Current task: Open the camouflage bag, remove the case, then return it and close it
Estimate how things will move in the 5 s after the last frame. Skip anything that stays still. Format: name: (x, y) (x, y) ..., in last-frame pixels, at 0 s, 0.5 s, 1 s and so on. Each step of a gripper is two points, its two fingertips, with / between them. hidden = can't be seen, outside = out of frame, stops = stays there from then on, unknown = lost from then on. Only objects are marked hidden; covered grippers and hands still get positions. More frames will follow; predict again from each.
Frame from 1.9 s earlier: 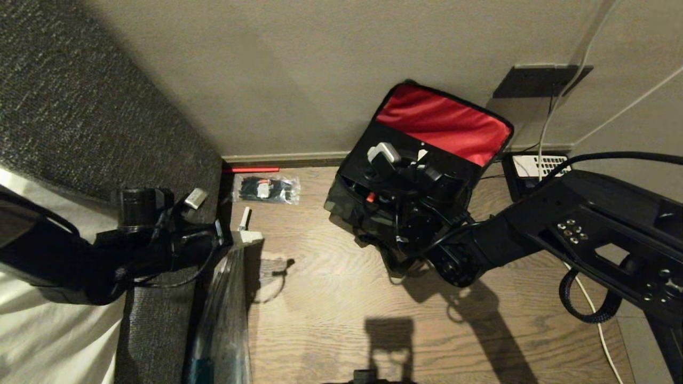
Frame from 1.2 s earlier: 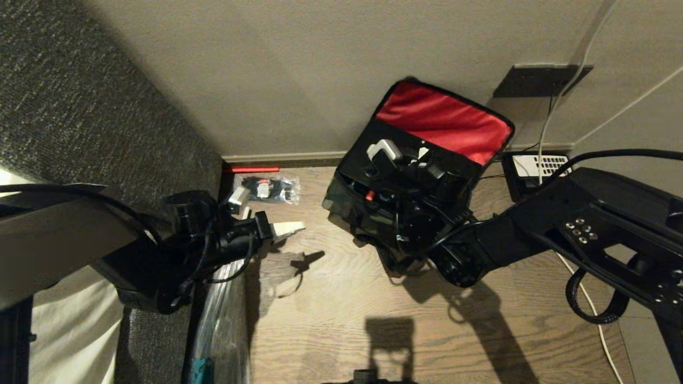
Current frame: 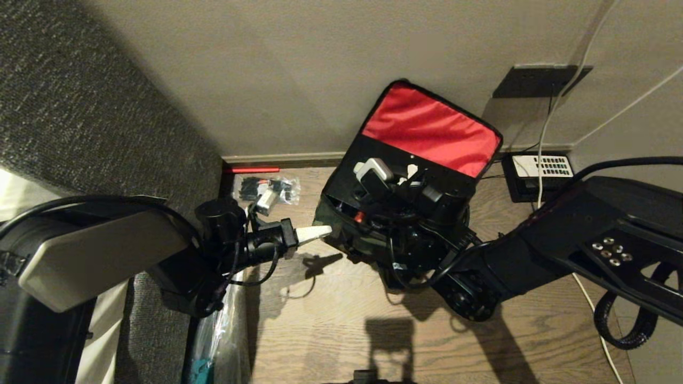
camouflage bag with red lining: (403, 192) (402, 193) (401, 195) (400, 197) (402, 200) (401, 211) (393, 224) stops
robot's left gripper: (337, 242)/(338, 241) (344, 237)/(345, 236) (343, 235)/(343, 234) (341, 230)/(342, 230) (343, 232)/(343, 231) (342, 242)/(343, 242) (332, 246)/(332, 245) (300, 255)/(300, 254) (237, 248)/(237, 248) (169, 283)/(169, 284) (58, 351)/(60, 352)

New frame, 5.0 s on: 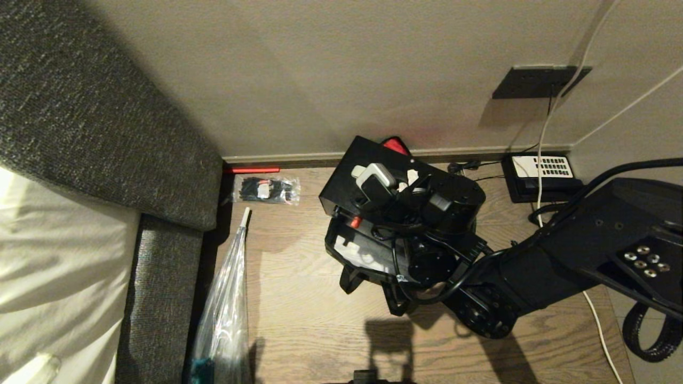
black case with handle: (399, 205) (400, 202) (399, 201) (399, 201) (399, 201) (400, 201) (410, 196) (424, 190) (443, 185) (458, 180) (474, 179)
robot's left gripper: (58, 351)/(60, 352) outside outside outside outside stops
robot's right gripper: (403, 169)/(407, 166) (403, 167)/(407, 164) (403, 168)/(407, 165) (403, 167)/(407, 164) (403, 169)/(407, 166) (405, 169)/(408, 165) (415, 164)/(419, 161) (434, 155)/(438, 152) (453, 150)/(457, 147) (474, 145)/(478, 142) (494, 146)/(499, 143)

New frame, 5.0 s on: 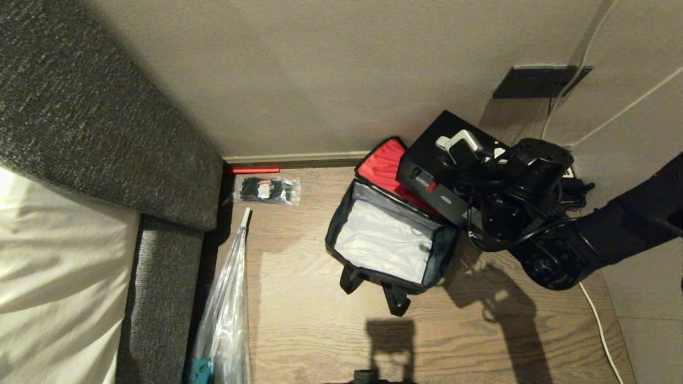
black case with handle: (474, 179) (466, 205) stops
robot's right gripper: (494, 146)/(499, 143) (523, 143)/(524, 142) (536, 161)/(537, 160) (539, 174)/(540, 174) (527, 183)/(528, 182) (520, 186)/(521, 186) (518, 190)/(519, 189) (513, 194)/(515, 193) (483, 205)/(507, 189) (469, 201)/(500, 184) (460, 211)/(493, 194)

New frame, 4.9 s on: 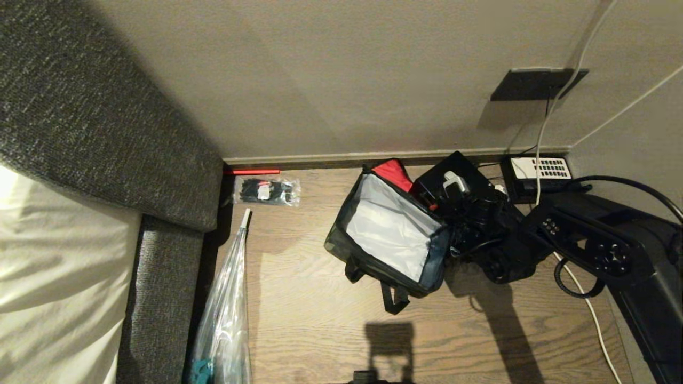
black case with handle: (465, 207) (466, 208) (469, 211) (475, 213) (495, 220) stops
robot's right gripper: (461, 208)/(494, 191) (473, 195)/(505, 177) (487, 208)/(504, 197) (502, 199)/(506, 196) (544, 191)/(545, 190) (544, 198)/(545, 197) (506, 202)/(507, 202) (456, 219)/(457, 218) (433, 237)/(434, 237) (413, 255)/(427, 241) (420, 248)/(443, 225)

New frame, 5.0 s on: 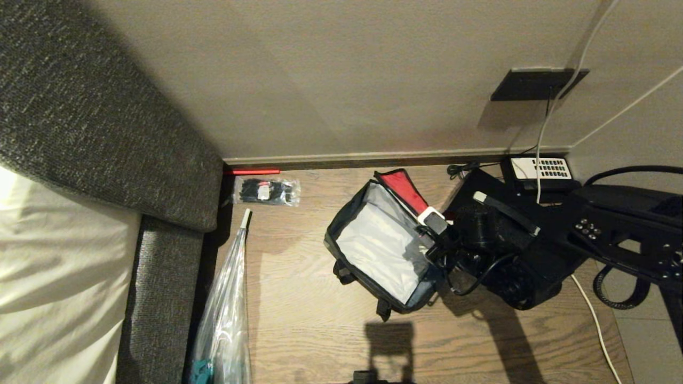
black case with handle: (497, 222) (497, 222) (497, 222) (497, 222) (497, 222) (497, 222) (497, 222) (498, 221) (504, 221) (515, 223) (525, 225)
robot's right gripper: (420, 248)/(443, 225) (463, 237)/(493, 211) (497, 210)/(528, 180) (498, 224)/(527, 194) (501, 222)/(529, 194) (508, 217)/(536, 190) (513, 218)/(527, 204) (520, 210)/(522, 207) (530, 193)/(534, 191) (542, 188)/(545, 186) (561, 199)/(564, 196)

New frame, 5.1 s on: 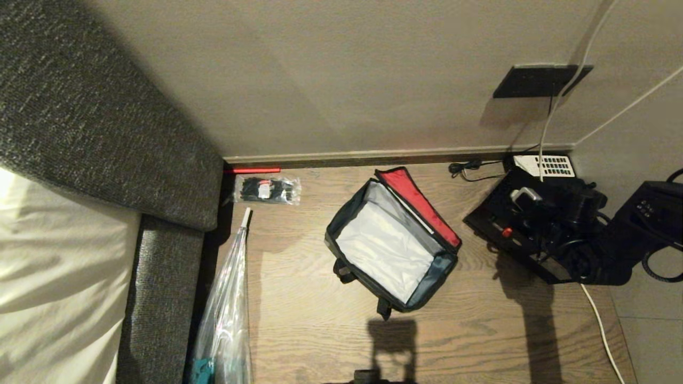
camouflage bag with red lining: (393, 241) (393, 241) (393, 241) (393, 241) (393, 241) (393, 241) (393, 241) (394, 240) (401, 241) (406, 242) (410, 243)
robot's right gripper: (565, 203)/(568, 200) (558, 222)/(569, 211) (523, 225)/(547, 204) (480, 207)/(517, 187) (435, 244)/(467, 223) (420, 255)/(449, 232) (423, 250)/(440, 237) (438, 243)/(439, 242) (447, 242)/(447, 241) (451, 241)/(452, 240) (447, 253)/(458, 242)

